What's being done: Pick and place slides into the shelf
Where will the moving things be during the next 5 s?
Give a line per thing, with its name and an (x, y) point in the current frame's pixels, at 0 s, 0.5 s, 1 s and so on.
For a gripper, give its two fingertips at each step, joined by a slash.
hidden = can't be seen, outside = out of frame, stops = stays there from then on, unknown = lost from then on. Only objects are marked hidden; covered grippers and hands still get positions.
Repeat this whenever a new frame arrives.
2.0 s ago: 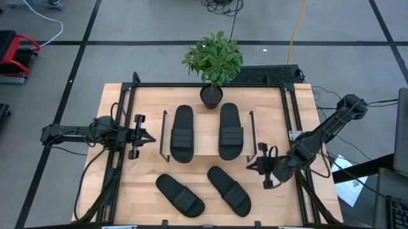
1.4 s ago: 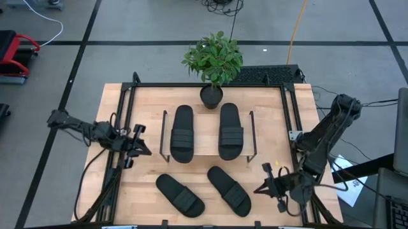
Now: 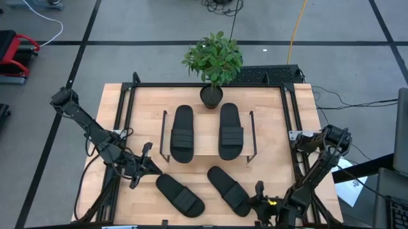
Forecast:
black slide sandal: (180, 195) (180, 195) (180, 195) (180, 195) (180, 195) (180, 195) (180, 195) (181, 197) (181, 198) (187, 195) (197, 200)
robot's left gripper: (162, 173)/(162, 174) (163, 173)/(162, 174) (160, 180)/(159, 181) (163, 192)/(163, 193) (171, 196)/(168, 204) (179, 197)/(175, 212) (184, 198)/(181, 211) (179, 211)/(179, 212) (178, 210)/(178, 210) (187, 207)/(187, 207) (199, 212)/(199, 212)
robot's right gripper: (242, 203)/(242, 203) (243, 205)/(242, 200) (258, 196)/(257, 196) (262, 183)/(262, 183) (262, 183)/(262, 183) (262, 184)/(262, 184) (262, 184)/(262, 184) (263, 185)/(263, 185) (261, 184)/(261, 183) (242, 189)/(242, 181) (230, 199)/(229, 191)

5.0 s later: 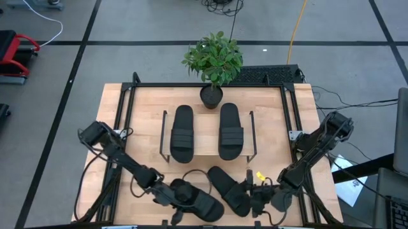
black slide sandal: (197, 200) (203, 199) (203, 198) (203, 198) (203, 199) (212, 208) (202, 202) (193, 194) (193, 184) (194, 173) (192, 170)
robot's left gripper: (199, 212)/(199, 212) (208, 210)/(208, 210) (209, 208)/(209, 208) (210, 209)/(210, 209) (208, 211)/(208, 212) (196, 220)/(193, 227) (184, 212)/(182, 220) (173, 221)/(170, 228) (169, 221)/outside stops
robot's right gripper: (230, 199)/(229, 191) (221, 207)/(220, 201) (215, 201)/(214, 196) (211, 197)/(210, 192) (211, 196)/(211, 196) (223, 204)/(223, 204) (213, 197)/(213, 197) (206, 193)/(206, 193) (204, 172)/(204, 172) (202, 169)/(202, 169) (202, 168)/(202, 168)

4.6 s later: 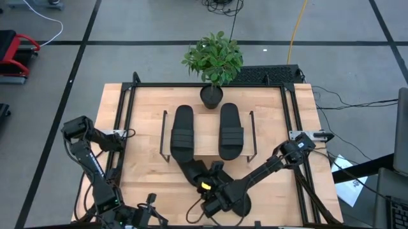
robot's left gripper: (168, 223)/outside (168, 222)/outside (168, 221)/outside (167, 219)/(165, 227) (173, 212)/(171, 220) (192, 195)/(192, 202) (193, 184)/(193, 191) (190, 190)/(190, 197) (194, 191)/(193, 203) (192, 175)/(194, 191) (193, 171)/(196, 187)
robot's right gripper: (202, 168)/(202, 168) (201, 169)/(201, 169) (199, 175)/(199, 173) (195, 186)/(196, 178) (202, 197)/(201, 189) (229, 189)/(229, 189) (249, 181)/(249, 181) (258, 179)/(258, 179) stops

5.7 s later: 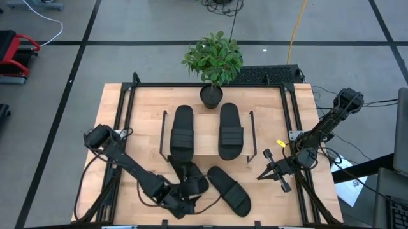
black slide sandal: (188, 173) (188, 172) (187, 171) (186, 169) (186, 169) (185, 173) (187, 176) (186, 167) (186, 160) stops
robot's left gripper: (199, 178)/(202, 195) (188, 174)/(193, 190) (186, 169)/(191, 182) (185, 165)/(190, 178) (188, 170)/(190, 172) (188, 183)/(188, 183) (187, 178)/(187, 178) (187, 171)/(187, 171) (187, 162)/(187, 162) (188, 162)/(188, 164) (188, 161)/(188, 167)

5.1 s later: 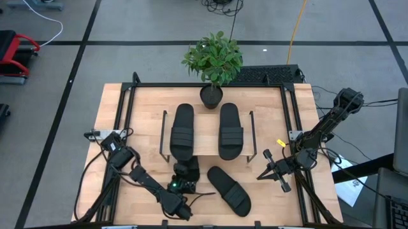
robot's left gripper: (188, 160)/(187, 167) (195, 178)/(196, 187) (192, 190)/(192, 190) (189, 184)/(189, 184) (182, 175)/(182, 175) (184, 183)/(184, 183) (189, 188)/(189, 188) (196, 189)/(196, 189) (223, 196)/(223, 196) (195, 167)/(195, 167) (170, 174)/(170, 174)

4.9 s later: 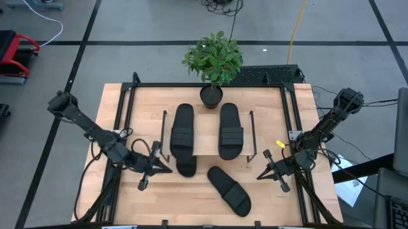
robot's right gripper: (257, 179)/(257, 179) (264, 189)/(264, 189) (268, 197)/(268, 197) (261, 221)/(258, 216) (252, 225)/(247, 215) (243, 215)/(240, 206) (238, 211)/(236, 200) (237, 206)/(234, 194) (234, 198)/(231, 186) (232, 194)/(232, 193) (230, 188)/(230, 188)

